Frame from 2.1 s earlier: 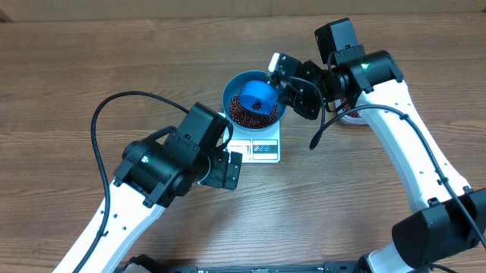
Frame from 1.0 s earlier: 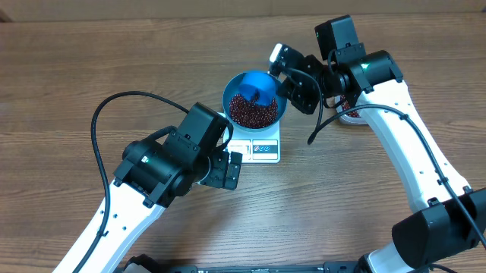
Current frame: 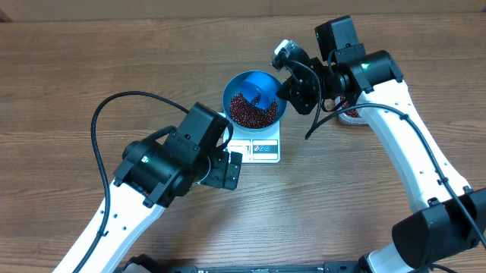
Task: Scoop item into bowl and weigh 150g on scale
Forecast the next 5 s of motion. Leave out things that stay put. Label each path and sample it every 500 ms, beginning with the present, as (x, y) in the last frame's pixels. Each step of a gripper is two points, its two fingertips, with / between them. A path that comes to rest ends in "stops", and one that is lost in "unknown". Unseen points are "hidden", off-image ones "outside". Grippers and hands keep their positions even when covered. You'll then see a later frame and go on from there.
blue plastic scoop: (265, 89) (267, 88) (268, 90) (268, 92) (268, 92) (268, 93) (268, 93) (264, 89) (260, 88) (272, 85) (312, 82)
robot's right gripper: (282, 94)/(282, 93) (283, 91)/(283, 91) (285, 93)/(285, 93) (285, 95)/(285, 95) (285, 95)/(285, 95) (286, 97)/(286, 97) (285, 96)/(285, 96) (280, 92)/(280, 91) (276, 93)/(276, 93) (284, 88)/(284, 88) (288, 83)/(288, 83)

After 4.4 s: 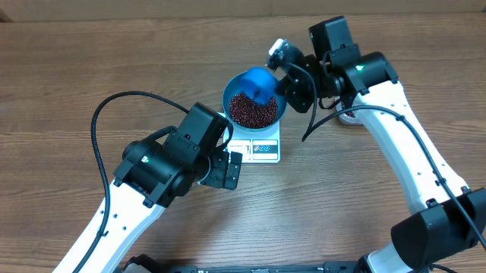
blue plastic scoop: (264, 86) (304, 82) (344, 79) (384, 76) (363, 89) (342, 102) (324, 121) (321, 157) (320, 167) (325, 176) (320, 173)
robot's right gripper: (280, 90)/(280, 90) (285, 86)/(285, 86) (343, 64)/(343, 64) (396, 81)/(396, 81) (394, 83)/(395, 83) (370, 91)/(370, 91) (330, 144)/(330, 144) (340, 158)/(340, 158) (327, 170)/(345, 182) (339, 166)/(370, 186) (340, 162)/(375, 166)

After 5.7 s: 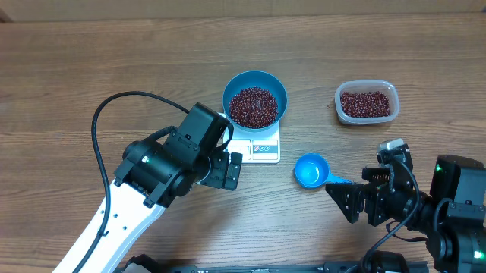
robot's left gripper: (192, 159)/(235, 168) (192, 159)/(235, 168) (192, 159)/(235, 168) (192, 159)/(235, 168) (192, 159)/(235, 168) (192, 159)/(235, 168) (192, 159)/(235, 168) (192, 159)/(235, 168) (180, 161)/(224, 170) (145, 188)/(187, 192) (168, 169)/(204, 175)
robot's right gripper: (329, 187)/(362, 173) (335, 177)/(371, 159) (319, 171)/(352, 144) (317, 170)/(354, 146) (318, 169)/(356, 147) stops

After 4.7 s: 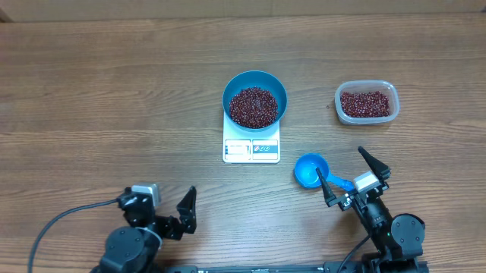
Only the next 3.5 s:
robot's left gripper: (153, 186)/(192, 190) (170, 163)/(205, 170) (169, 163)/(204, 168) (158, 161)/(195, 164) (154, 160)/(191, 164) (157, 158)/(196, 168) stops

